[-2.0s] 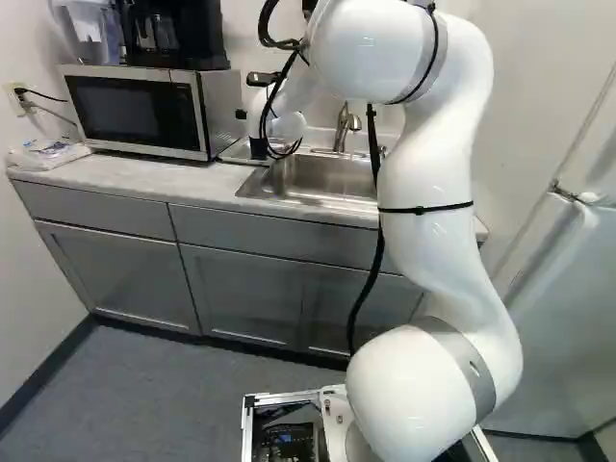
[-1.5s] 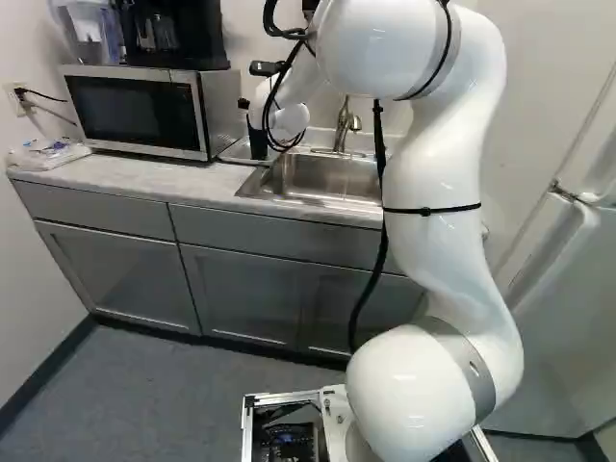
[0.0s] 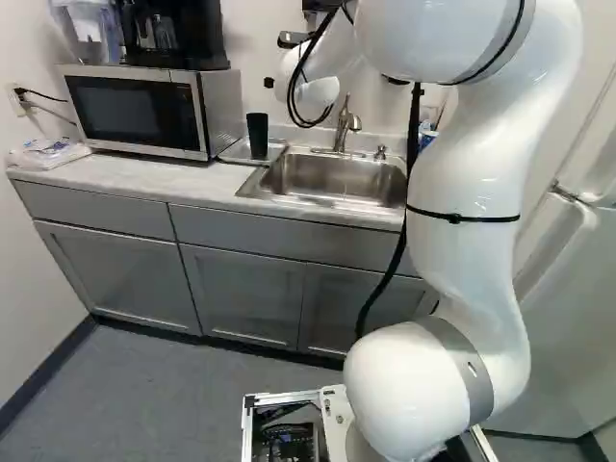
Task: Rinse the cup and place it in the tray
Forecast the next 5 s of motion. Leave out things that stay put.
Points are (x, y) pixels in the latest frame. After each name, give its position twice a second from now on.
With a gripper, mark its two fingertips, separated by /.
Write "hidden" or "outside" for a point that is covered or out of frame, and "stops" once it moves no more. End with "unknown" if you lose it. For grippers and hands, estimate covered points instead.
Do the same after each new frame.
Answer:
black gripper with red tips: (273, 90)/(309, 93) (284, 87)/(321, 90) (296, 88)/(332, 91) (307, 90)/(344, 93) (312, 91)/(348, 94) (311, 93)/(348, 96) (311, 94)/(347, 97) (312, 98)/(348, 100) (312, 100)/(349, 103) (313, 97)/(350, 100) (318, 91)/(356, 94)

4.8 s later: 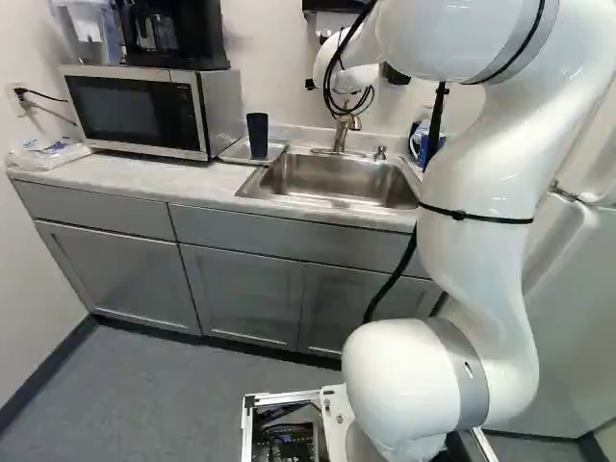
metal faucet handle: (345, 109) (345, 109) (345, 109) (345, 109) (345, 109) (345, 109) (345, 109) (345, 109) (346, 109) (352, 108) (360, 108)
black gripper with red tips: (314, 92)/(351, 95) (324, 90)/(363, 93) (330, 100)/(372, 103) (334, 117)/(378, 120) (335, 141)/(380, 144) (337, 154)/(382, 157) stops

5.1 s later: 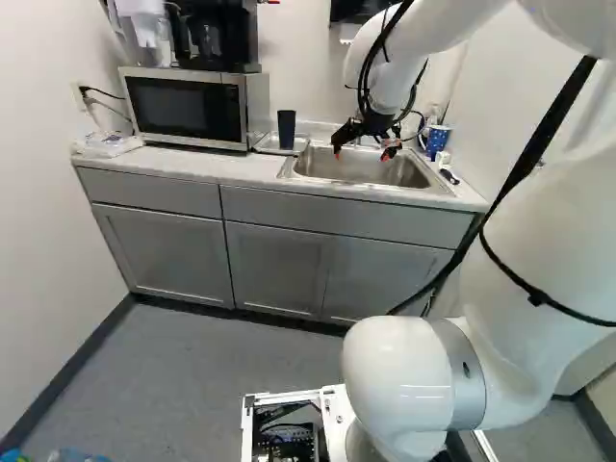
metal faucet handle: (362, 108) hidden hidden hidden hidden hidden hidden hidden hidden (375, 107) (375, 107)
black gripper with red tips: (337, 157)/(383, 160) (337, 157)/(383, 160) (337, 157)/(383, 160) (337, 157)/(383, 160) (336, 158)/(382, 161) (334, 162)/(380, 166) (331, 166)/(377, 170) (327, 173)/(373, 178) (323, 184)/(369, 189) (321, 194)/(366, 200) (319, 202)/(363, 208)

